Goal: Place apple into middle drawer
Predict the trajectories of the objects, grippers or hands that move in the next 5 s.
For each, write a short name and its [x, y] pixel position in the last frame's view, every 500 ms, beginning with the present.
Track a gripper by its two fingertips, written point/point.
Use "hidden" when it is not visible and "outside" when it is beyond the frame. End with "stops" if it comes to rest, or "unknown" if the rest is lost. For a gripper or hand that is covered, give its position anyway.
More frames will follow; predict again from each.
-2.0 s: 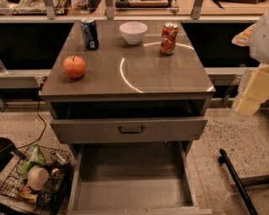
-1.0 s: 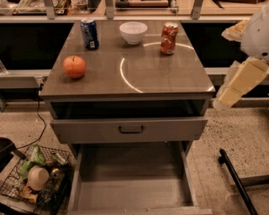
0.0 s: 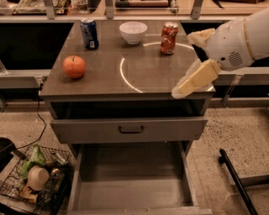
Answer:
red apple: [74, 67] [74, 67] [74, 67] [74, 67] [74, 67] [74, 67] [74, 67] [74, 67] [74, 67] [70, 68] [66, 69]
robot gripper: [174, 95]/[187, 37] [152, 93]/[172, 43] [131, 85]/[160, 40] [115, 79]/[149, 37] [108, 79]/[143, 37] [89, 77]/[122, 37] [77, 77]/[106, 39] [67, 79]/[96, 44] [56, 80]/[84, 48] [54, 78]/[76, 52] [52, 76]/[68, 55]

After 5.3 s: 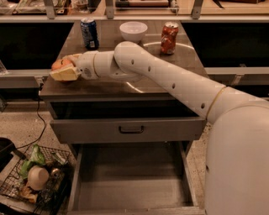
red apple: [63, 70] [61, 64] [58, 58] [72, 57] [92, 72] [121, 108] [136, 128] [141, 139] [145, 155] [144, 167] [139, 174]
robot gripper: [50, 74]/[63, 58] [47, 68]/[60, 51] [43, 62]/[58, 45] [53, 62]/[71, 41] [73, 78]/[91, 53] [104, 115]/[122, 92] [119, 135]/[137, 113] [125, 145]/[142, 124] [131, 160]/[145, 142] [133, 174]/[144, 156] [130, 182]/[138, 163]

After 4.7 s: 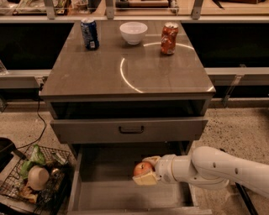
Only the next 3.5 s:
red apple: [144, 171] [137, 175] [131, 178] [127, 179] [122, 180] [119, 179] stops
robot gripper: [133, 178]/[143, 160] [128, 183]/[135, 165] [123, 186]/[129, 167] [119, 187]/[124, 169] [115, 188]/[119, 170] [112, 186]/[116, 168] [111, 186]/[115, 168] [110, 186]/[114, 168]

